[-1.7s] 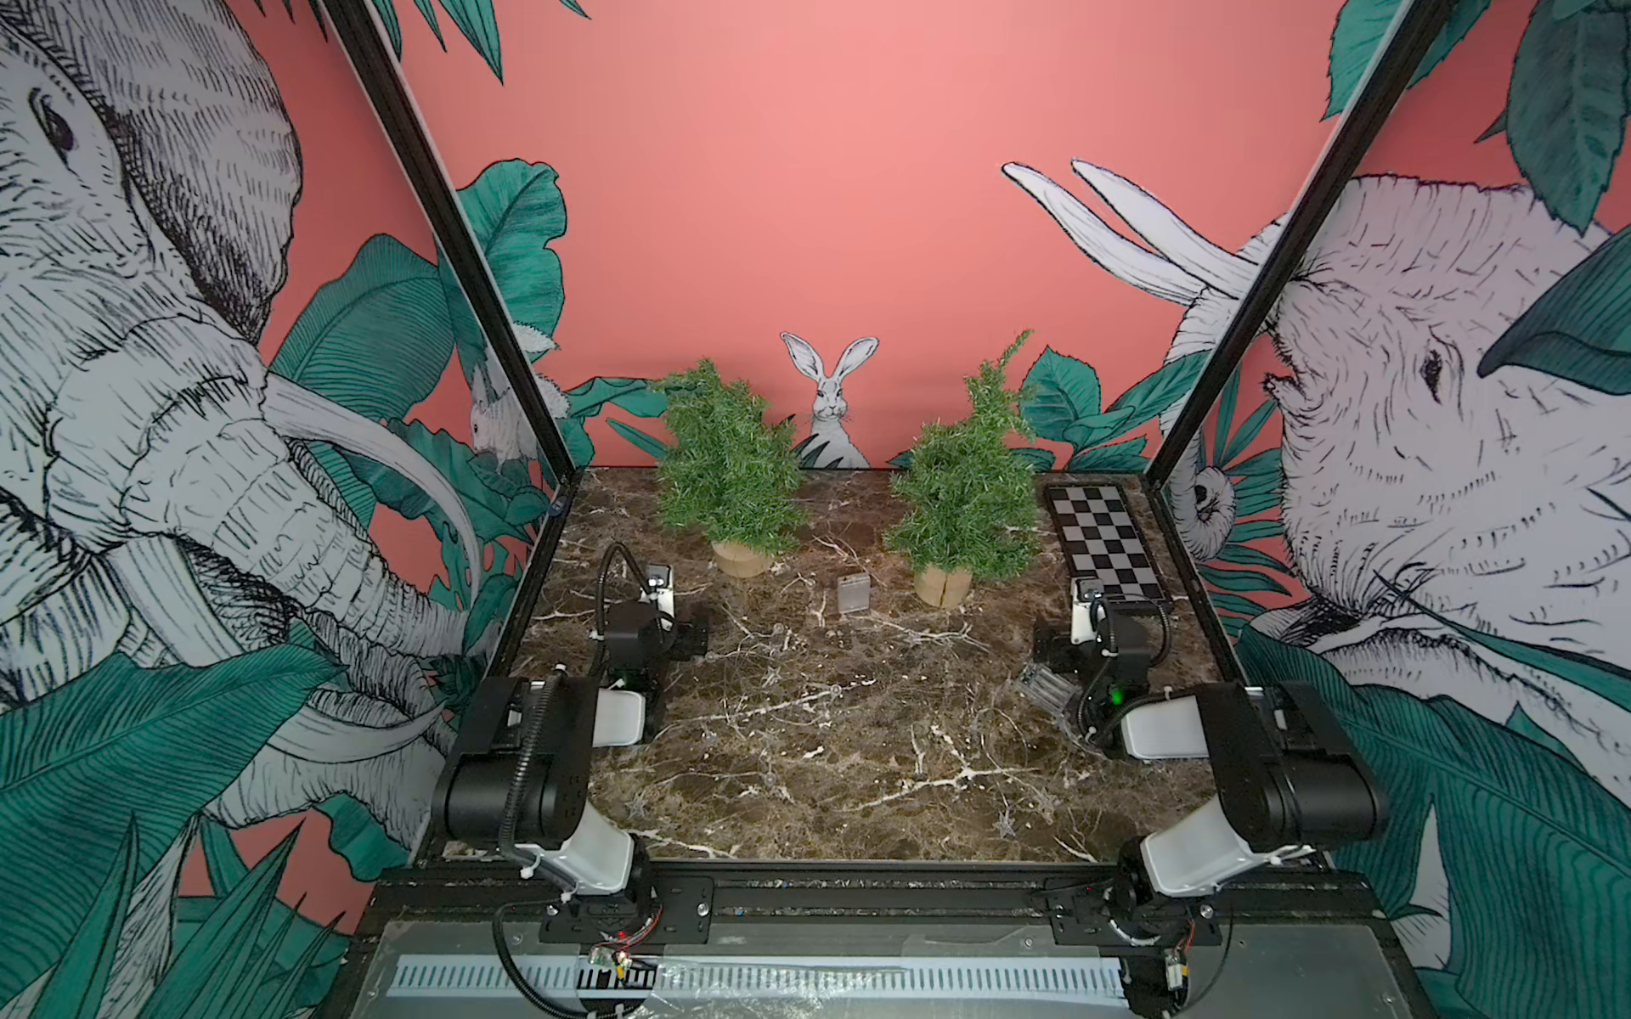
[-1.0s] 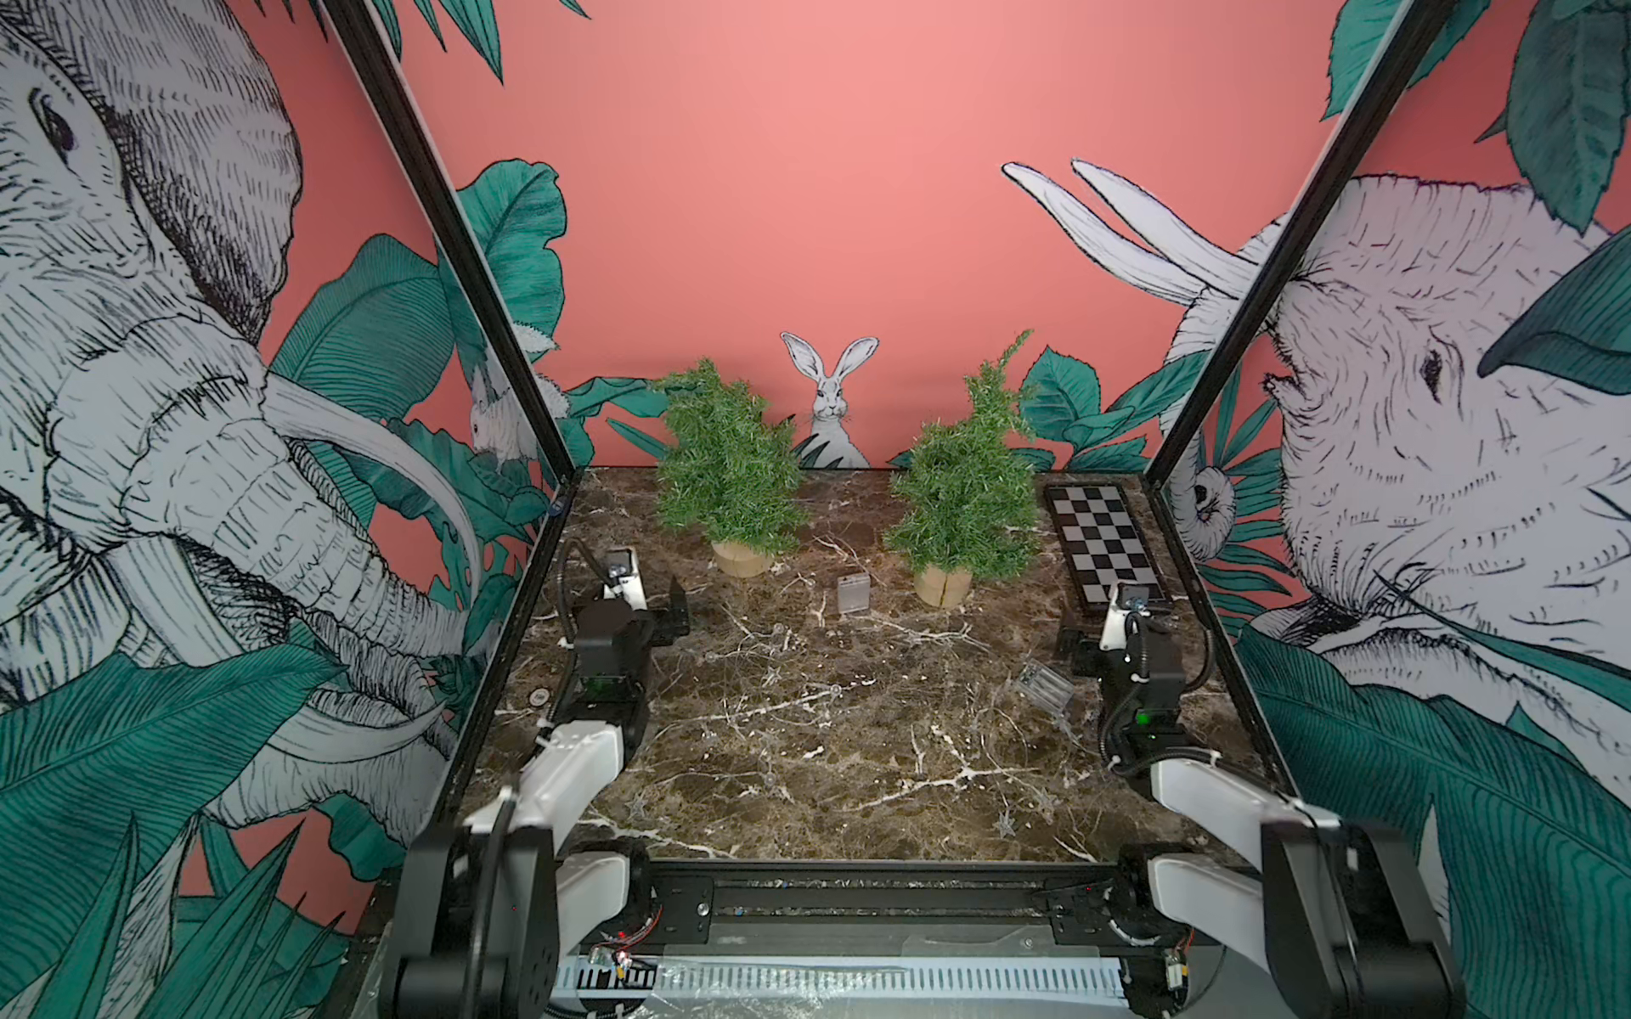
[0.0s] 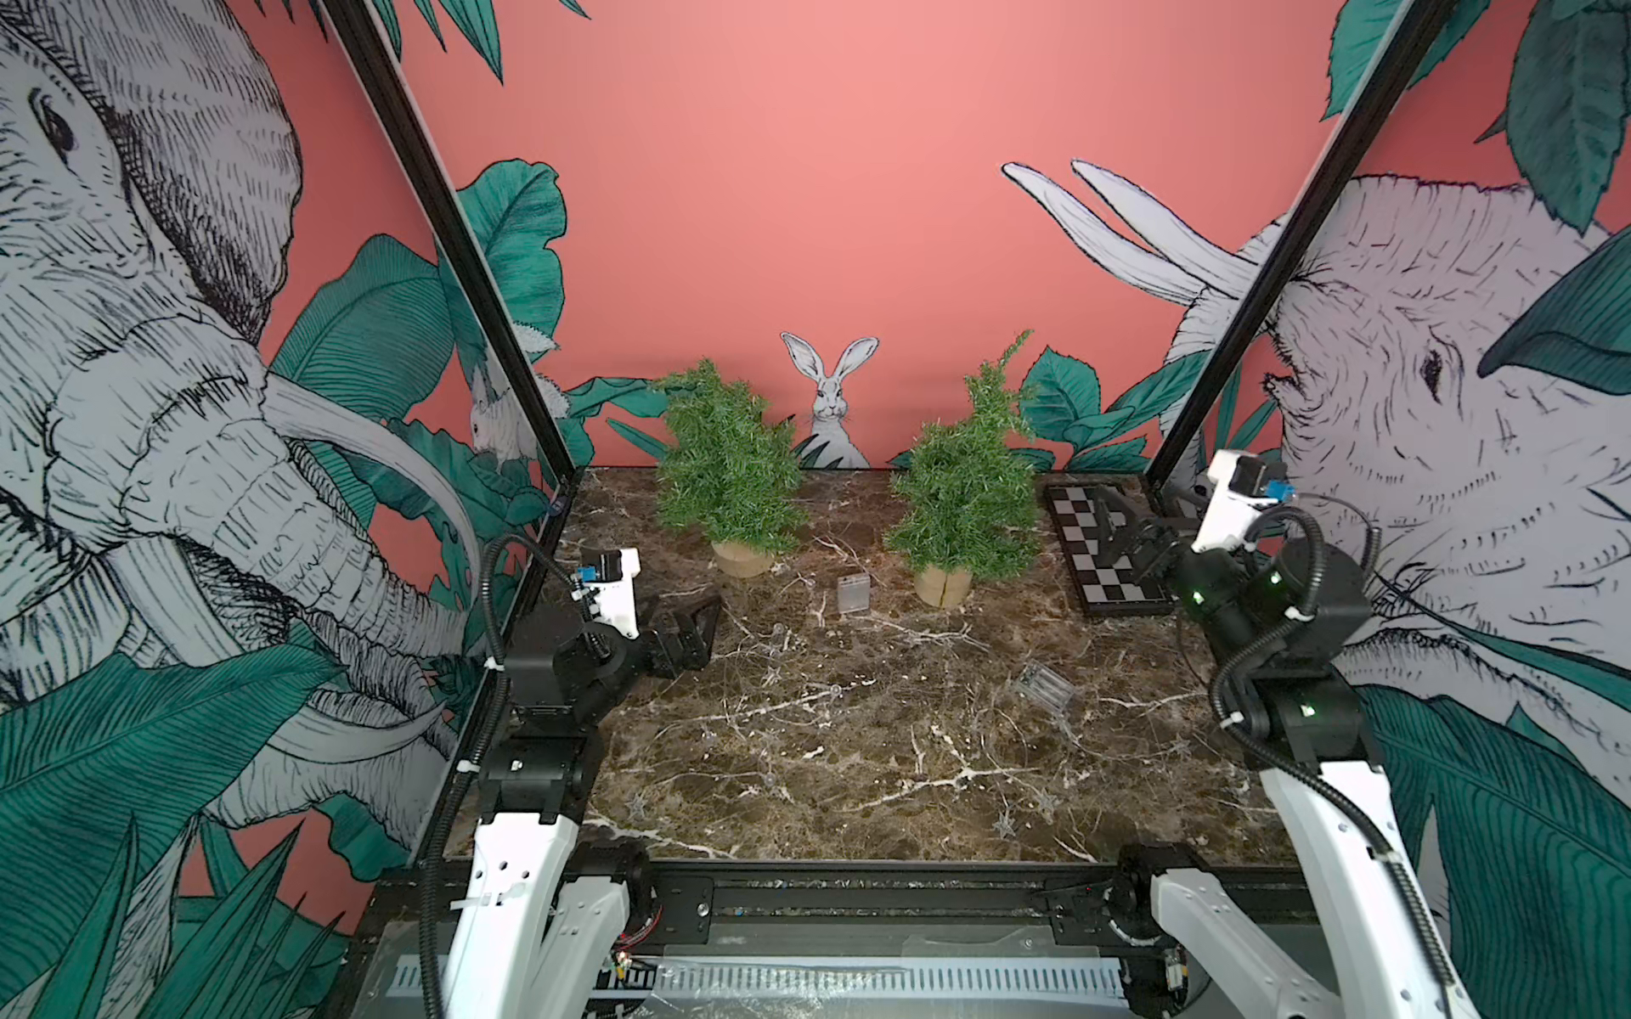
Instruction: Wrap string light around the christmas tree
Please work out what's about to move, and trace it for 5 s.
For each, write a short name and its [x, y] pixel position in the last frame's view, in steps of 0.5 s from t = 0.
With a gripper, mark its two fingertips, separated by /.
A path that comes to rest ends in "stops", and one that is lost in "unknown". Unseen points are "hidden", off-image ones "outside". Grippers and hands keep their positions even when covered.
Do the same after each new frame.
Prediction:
small christmas tree: [963, 497] [963, 497] [963, 497] [961, 497] [966, 495] [981, 527] [925, 613] [887, 618] [865, 612] [843, 611] [815, 599]
right gripper: [1096, 497]/[1093, 530] [1014, 428]/[1029, 461] [976, 402]/[997, 423] [975, 393]/[991, 405] [981, 387]/[993, 395] [1014, 410]/[1024, 415] [919, 507]/[929, 504] [867, 516]/[878, 511] [835, 509]/[846, 504] [811, 509]/[822, 504] [812, 508]/[822, 503]

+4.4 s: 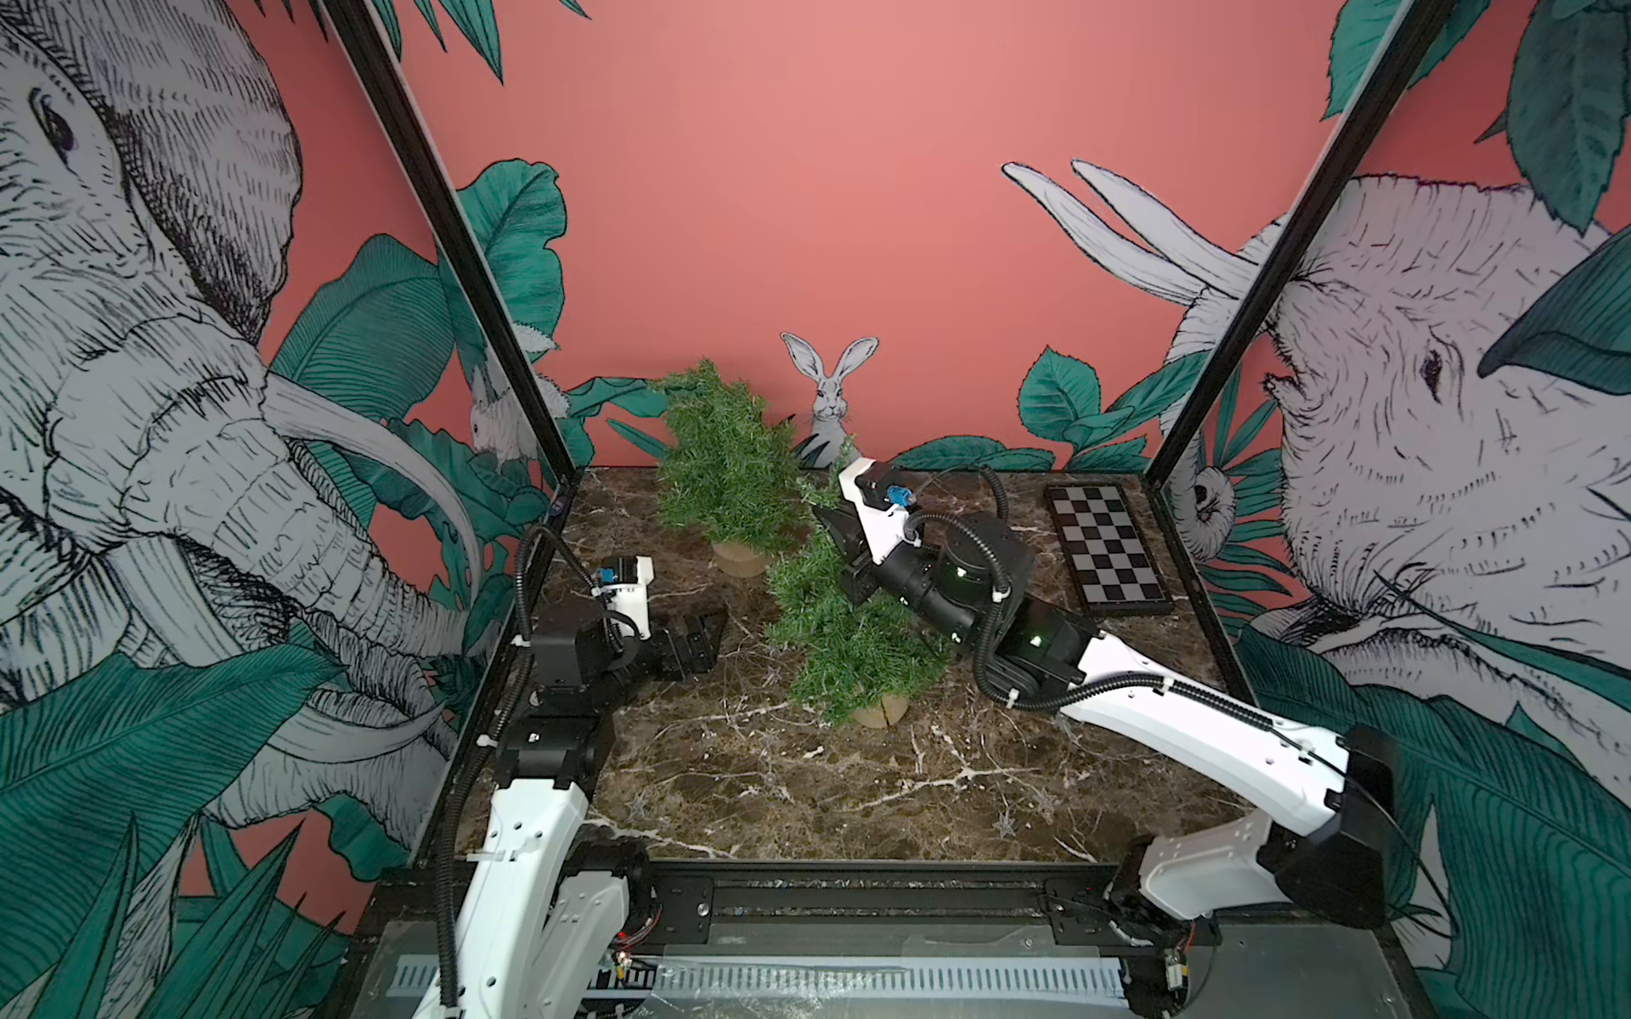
small christmas tree: [851, 614] [808, 599] [842, 600] [864, 592] [872, 584] stops
clear battery box: hidden hidden hidden [1045, 688] [1045, 688] [1045, 688] [1045, 688] [1045, 688] [1047, 689] [1054, 690] [1092, 639]
right gripper: [813, 509]/[823, 504] [805, 507]/[815, 502] [836, 511]/[848, 505] [872, 523]/[901, 515] [980, 527]/[1009, 526] [1055, 612]/[1078, 606] [1060, 679]/[1084, 663] [1056, 690]/[1077, 671] [1057, 697]/[1072, 678] [1064, 701]/[1075, 685] [1099, 652]/[1110, 637]

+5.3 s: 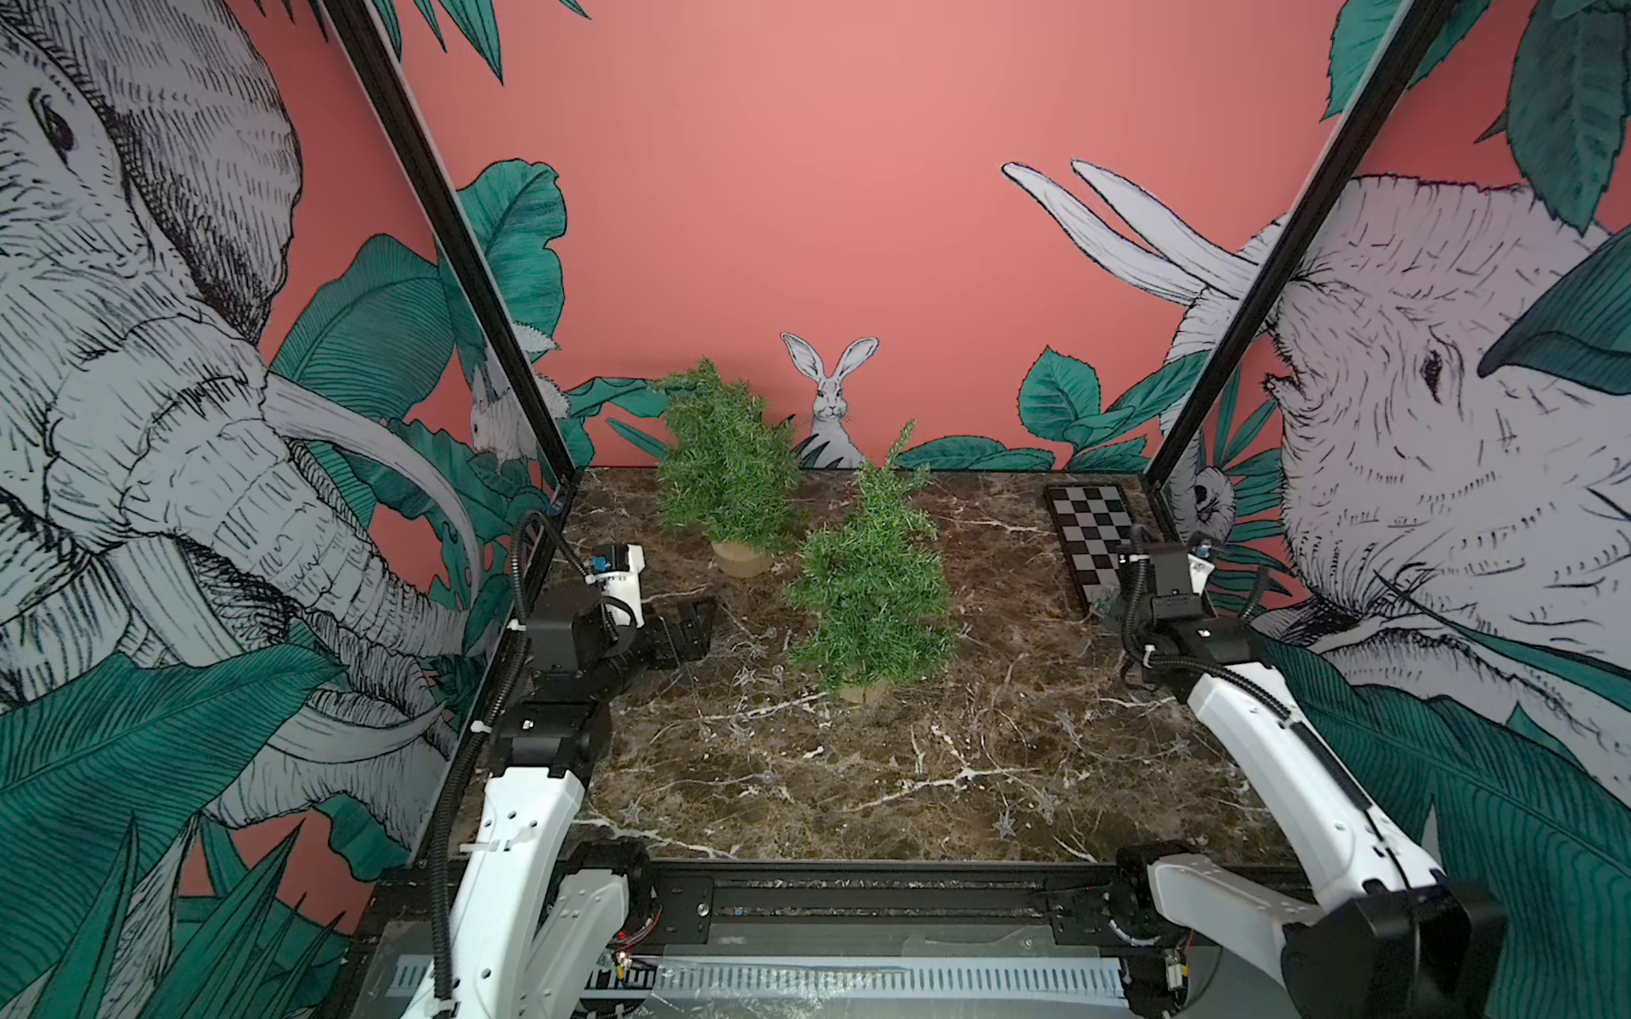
clear battery box: [1116, 606] [1134, 476] [1111, 412] [1069, 393] [1014, 401] [1007, 403] [1014, 405] [990, 387] [963, 357] [934, 334] [903, 332]
star string light: [1012, 764] [1024, 739] [1024, 722] [1018, 711] [1006, 706] [1004, 706] [1004, 706] [995, 697] [979, 682] [963, 668] [948, 656]
left gripper: [711, 594]/[719, 606] [688, 476]/[719, 479] [829, 374]/[876, 410] [943, 365]/[985, 406] [987, 385]/[1019, 416] [996, 395]/[1012, 410] [1013, 409]/[1021, 417] [993, 388]/[1001, 396] [967, 355]/[976, 363] [939, 329]/[949, 336] [906, 327]/[919, 332]
right gripper: [1121, 622]/[1131, 606] [1144, 497]/[1154, 476] [1147, 414]/[1155, 397] [1102, 385]/[1112, 370] [1040, 385]/[1050, 373] [1032, 387]/[1042, 374] [1025, 402]/[1071, 370] [996, 450]/[1087, 395] [958, 500]/[1034, 452] [930, 552]/[989, 506] [931, 608]/[971, 553]

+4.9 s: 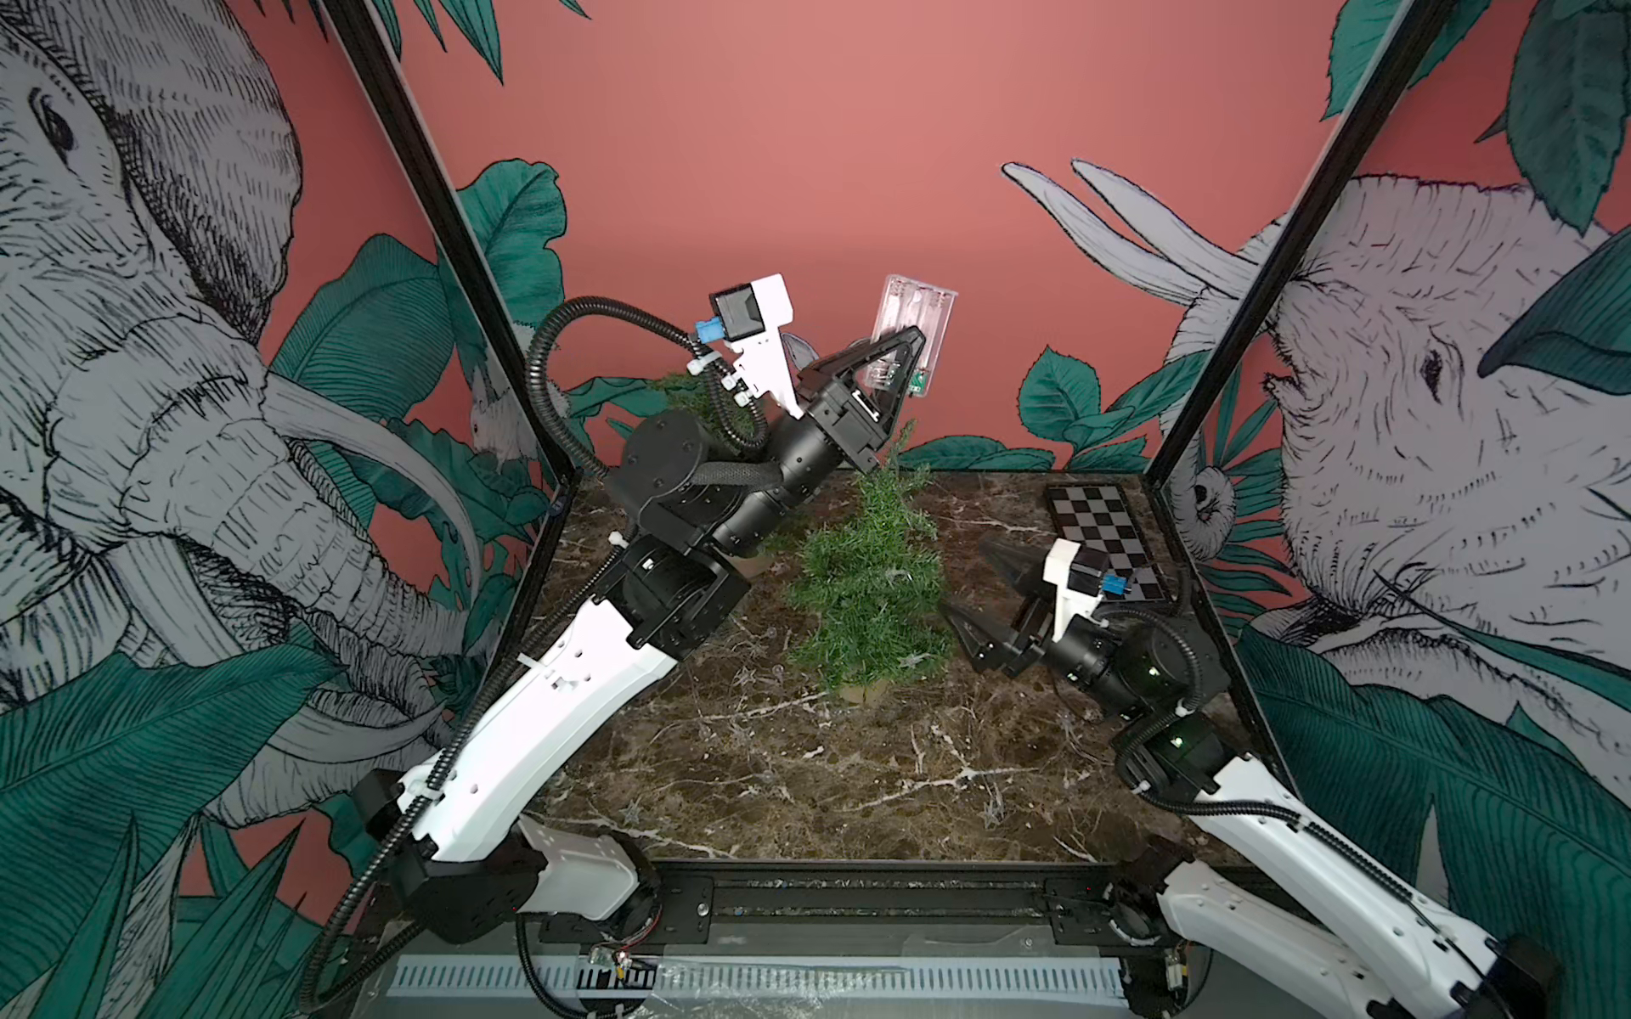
clear battery box: [907, 334] [889, 325] [876, 326] [792, 364] [748, 435] [808, 427] [851, 434] [852, 469] hidden hidden hidden
star string light: [951, 657] [939, 652] [934, 652] [922, 647] [920, 645] [927, 645] stops
left gripper: [910, 329]/[922, 334] [891, 320]/[904, 325] [879, 321]/[891, 326] [794, 357]/[809, 364] [751, 430]/[763, 433] [810, 421]/[821, 429] [853, 436]/[864, 443] [861, 447]/[871, 457] [845, 461]/[852, 478] [826, 476]/[829, 501] [807, 491]/[808, 523]
right gripper: [940, 601]/[981, 545] [897, 630]/[925, 588] [885, 629]/[898, 608] [935, 594]/[948, 587] [939, 566]/[951, 566] [951, 579]/[964, 577] [947, 599]/[959, 594] [930, 617]/[945, 607] [938, 651]/[957, 640] [950, 687]/[973, 677] [960, 721]/[987, 711]

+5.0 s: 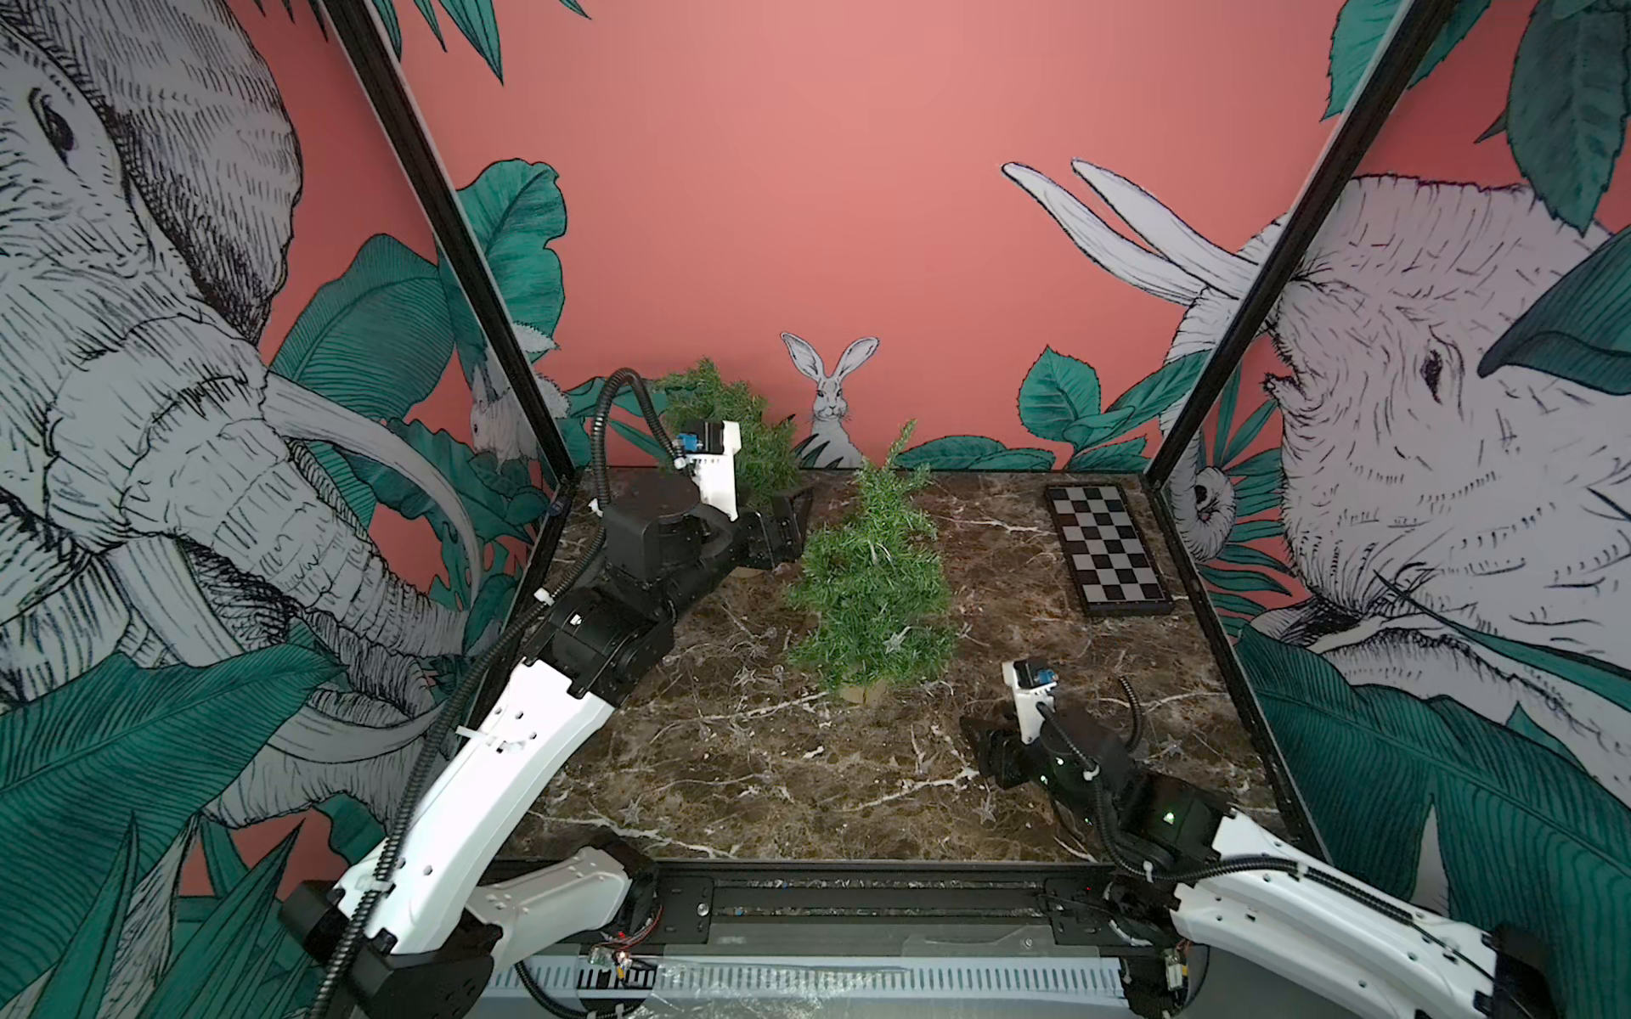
star string light: [928, 657] [928, 657] [929, 654] [943, 642] [962, 604] [966, 570] [957, 545] [954, 532] [917, 520] [897, 512] [892, 509]
left gripper: [808, 489]/[808, 522] [796, 513]/[806, 530] [785, 520]/[799, 531] [775, 512]/[793, 517] [774, 505]/[791, 507] [771, 491]/[790, 490] [777, 467]/[800, 459] [781, 459]/[805, 450] [800, 451]/[828, 443] [821, 408]/[846, 413] [869, 397]/[892, 408]
right gripper: [961, 721]/[989, 711] [943, 729]/[969, 721] [955, 706]/[971, 702] [991, 670]/[1002, 667] [1062, 615]/[1072, 612] [1087, 543]/[1097, 540] [1045, 520]/[1058, 515] [1053, 490]/[1066, 485] [981, 431]/[991, 428] [938, 420]/[948, 415] [917, 413]/[928, 410]

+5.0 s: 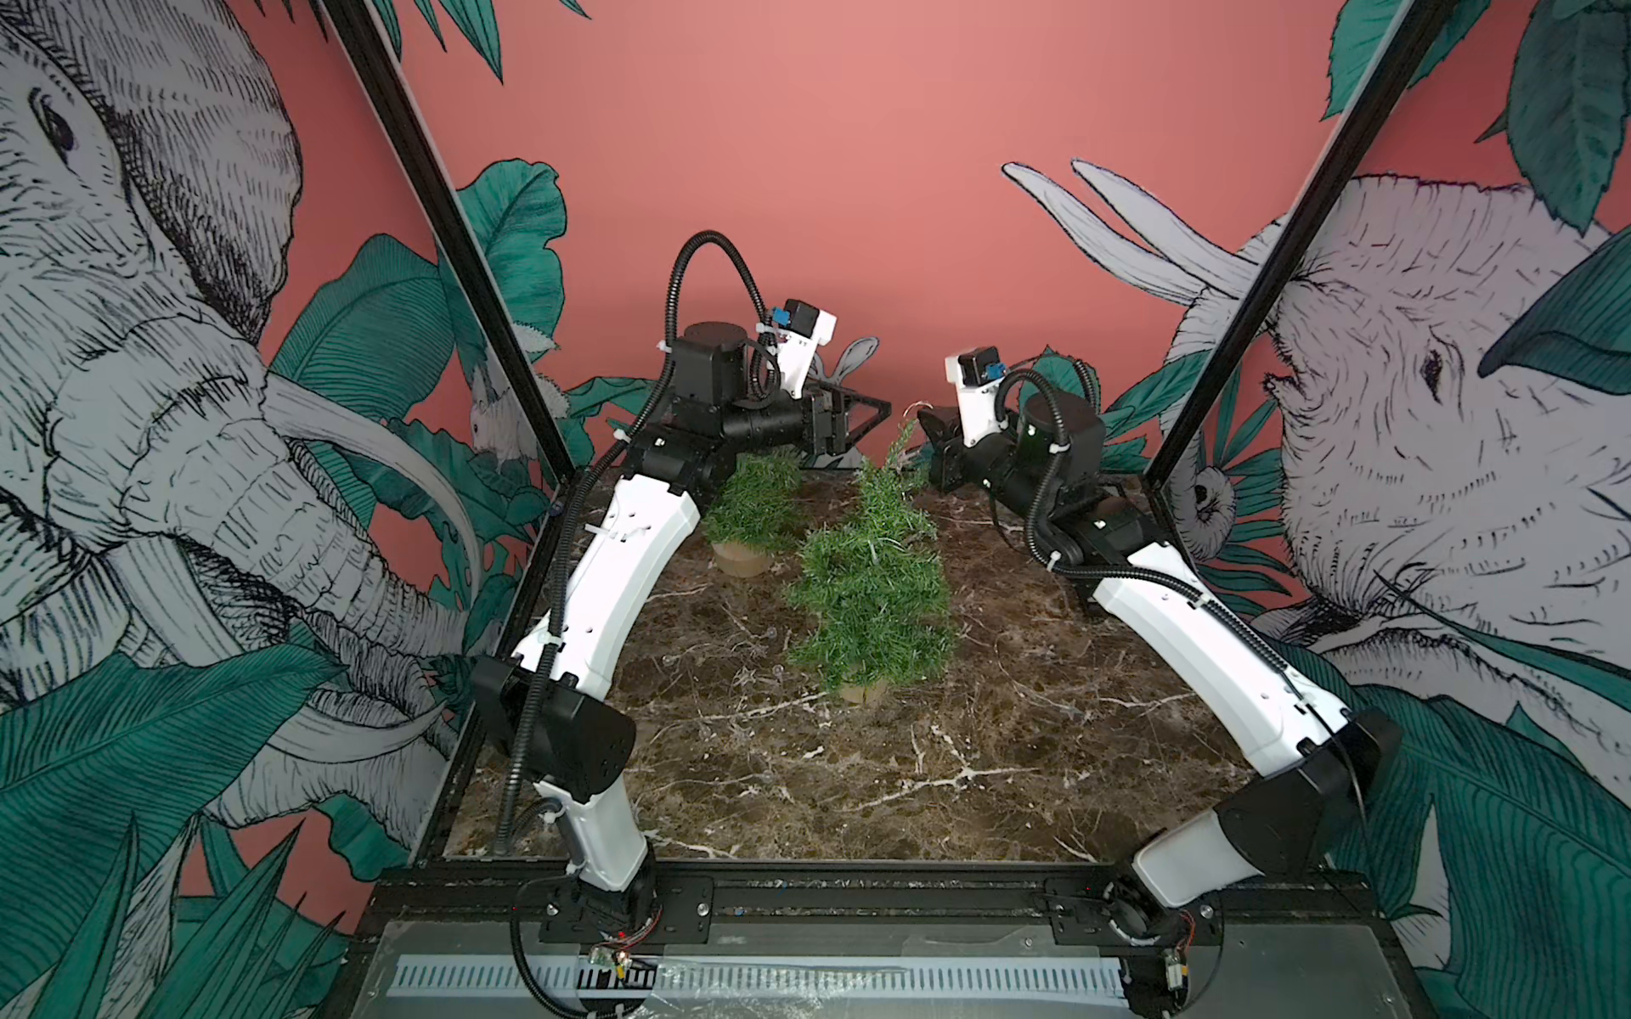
left gripper: [869, 397]/[892, 408] [888, 404]/[902, 413] [907, 410]/[912, 418] [905, 409]/[910, 417] [902, 408]/[907, 416] [900, 409]/[905, 417] [900, 414]/[905, 421] [899, 417]/[904, 424] [897, 420]/[902, 428] stops
right gripper: [917, 413]/[928, 410] [917, 414]/[929, 410] [917, 415]/[930, 410] [953, 481]/[963, 490] [988, 546]/[996, 570] [1023, 613]/[1033, 646] [1038, 667]/[1065, 699] [1032, 685]/[1065, 724] [1032, 683]/[1065, 726] stops

